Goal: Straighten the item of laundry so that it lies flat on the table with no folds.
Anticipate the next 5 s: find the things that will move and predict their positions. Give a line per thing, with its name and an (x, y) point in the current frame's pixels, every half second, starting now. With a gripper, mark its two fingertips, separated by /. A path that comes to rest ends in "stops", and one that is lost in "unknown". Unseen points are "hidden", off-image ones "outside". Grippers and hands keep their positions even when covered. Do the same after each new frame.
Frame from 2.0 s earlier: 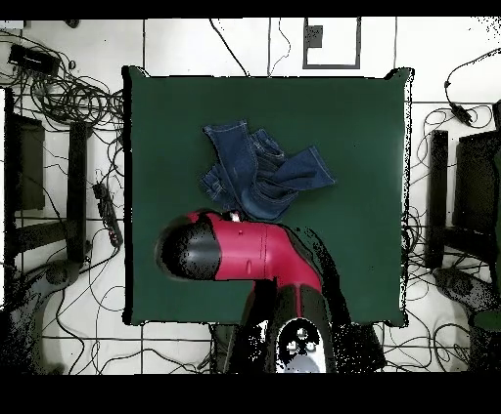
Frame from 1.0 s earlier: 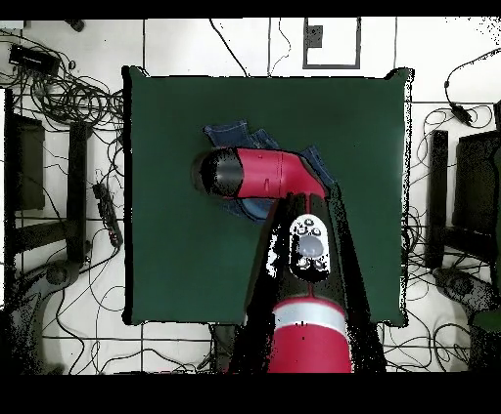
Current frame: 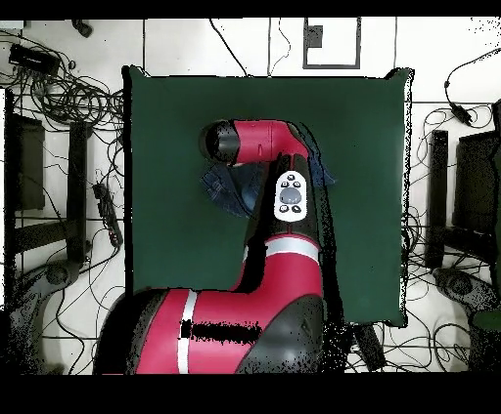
gripper: (241, 137)/(255, 134) (242, 136)/(256, 133) (242, 136)/(256, 132) (243, 132)/(257, 129) (248, 127)/(263, 124) (260, 126)/(275, 123) (266, 132)/(281, 129) (263, 136)/(278, 134) (263, 137)/(278, 136) (263, 138)/(272, 138) (267, 138)/(267, 138)

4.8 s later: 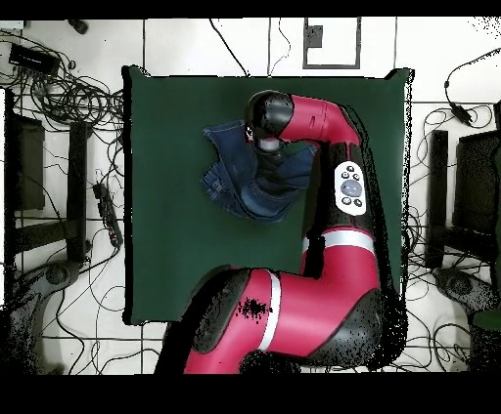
blue jeans: (262, 171) (262, 171) (262, 171) (263, 170) (264, 166) (263, 160) (258, 156) (255, 154) stops
gripper: (267, 138)/(267, 138) (267, 138)/(267, 138) (268, 142)/(268, 142) (270, 140)/(270, 140) (273, 131)/(274, 131) (273, 124)/(273, 124) (259, 119)/(259, 119) (249, 118)/(263, 114) (249, 117)/(264, 113) (244, 122)/(259, 118) (234, 123)/(249, 119)

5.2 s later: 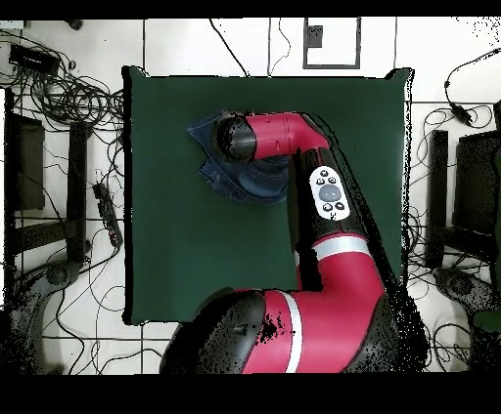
blue jeans: (252, 155) (252, 155) (252, 155) (252, 155) (252, 155) (252, 155) (252, 155) (252, 155) (254, 160) (255, 168) (256, 172)
gripper: (233, 122)/(248, 118) (229, 114)/(244, 110) (222, 108)/(237, 105) (221, 117)/(236, 113) (219, 127)/(234, 125) (219, 124)/(233, 122) (230, 122)/(230, 122) (230, 122)/(230, 122) (231, 130)/(231, 130) (229, 154)/(229, 154) (224, 161)/(224, 161)

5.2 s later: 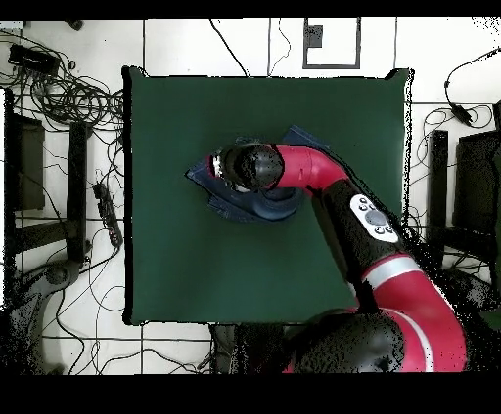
blue jeans: (256, 174) (260, 180) (265, 186) (271, 189) (276, 188) (280, 186) (285, 186) (289, 186) stops
gripper: (223, 162)/(223, 162) (225, 182)/(225, 182) (234, 209)/(234, 209) (264, 221)/(264, 221) (287, 216)/(287, 216) (310, 211)/(310, 211) (342, 208)/(342, 208) (362, 200)/(362, 200) (367, 193)/(367, 193) (388, 186)/(388, 186) (375, 185)/(375, 185)

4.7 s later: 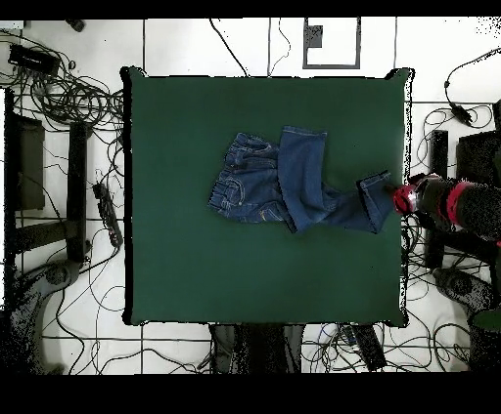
gripper: (389, 187)/(389, 187) (367, 183)/(367, 183) (353, 173)/(353, 173) (358, 169)/(358, 169) (368, 177)/(368, 177) (383, 186)/(383, 186) (389, 187)/(389, 187) (394, 190)/(394, 190) (396, 197)/(396, 197) (398, 192)/(398, 192) (416, 184)/(416, 184)

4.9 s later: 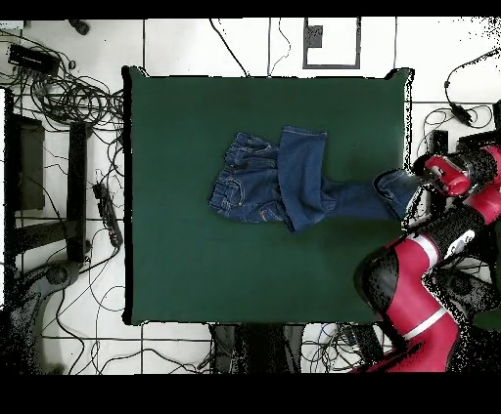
gripper: (411, 184)/(411, 184) (433, 185)/(433, 185) (435, 189)/(435, 189) (430, 193)/(429, 192) (432, 200)/(425, 184) (437, 200)/(429, 184) (433, 179)/(431, 161) (427, 153)/(433, 136) (413, 135)/(423, 118) (395, 103)/(408, 88) (383, 90)/(398, 76)

